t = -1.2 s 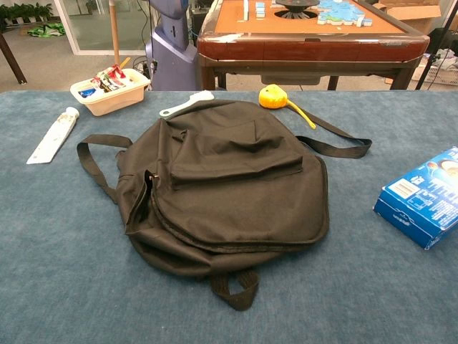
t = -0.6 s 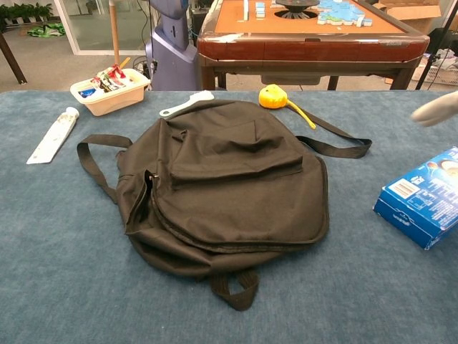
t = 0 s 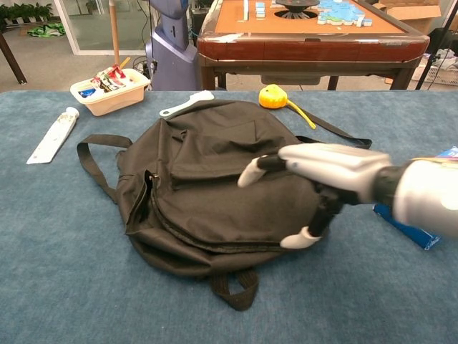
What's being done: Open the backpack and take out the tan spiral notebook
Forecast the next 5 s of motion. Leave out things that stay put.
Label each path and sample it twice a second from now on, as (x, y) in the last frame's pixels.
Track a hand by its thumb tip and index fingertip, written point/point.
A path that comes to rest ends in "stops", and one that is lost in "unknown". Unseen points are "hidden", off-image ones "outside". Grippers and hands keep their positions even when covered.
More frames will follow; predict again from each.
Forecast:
black backpack: (222, 189) (222, 189) (222, 189) (222, 188) (222, 184) (223, 179) (223, 179) (223, 179) (223, 178) (223, 178) (228, 178)
left robot hand: outside outside outside outside outside (104, 175)/(116, 163) (144, 206)/(177, 179) (165, 219)/(206, 187) (175, 225)/(221, 183) (182, 229)/(234, 176) (193, 226)/(230, 188)
right robot hand: (282, 244)/(240, 185) (240, 255)/(205, 206) (238, 223)/(218, 200) (239, 180)/(229, 174) (245, 109)/(239, 103) (255, 94)/(249, 89) (254, 94)/(249, 89) (251, 91)/(245, 87) (251, 91)/(246, 87) (253, 92)/(248, 87) (255, 92)/(250, 87)

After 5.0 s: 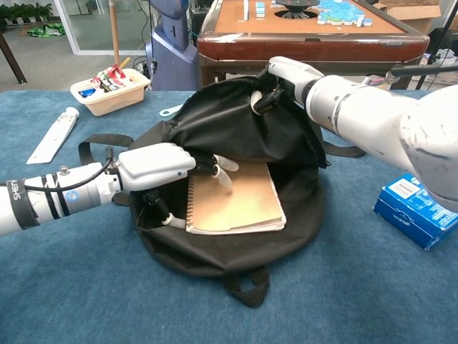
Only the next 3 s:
black backpack: (228, 178) (229, 176) (228, 180) (226, 187) stops
tan spiral notebook: (232, 188) (238, 183) (220, 171) (135, 109) (82, 74) (107, 93) (133, 139)
left robot hand: (193, 226)/(230, 188) (207, 201)/(214, 193) (195, 162)/(204, 145) (104, 64)/(115, 46) (66, 13)/(78, 2) (111, 48)/(115, 35) (153, 89)/(164, 65)
right robot hand: (255, 92)/(250, 87) (260, 89)/(254, 84) (267, 98)/(261, 94) (256, 156)/(237, 116) (306, 147)/(279, 70) (383, 107)/(363, 16) (433, 98)/(417, 5)

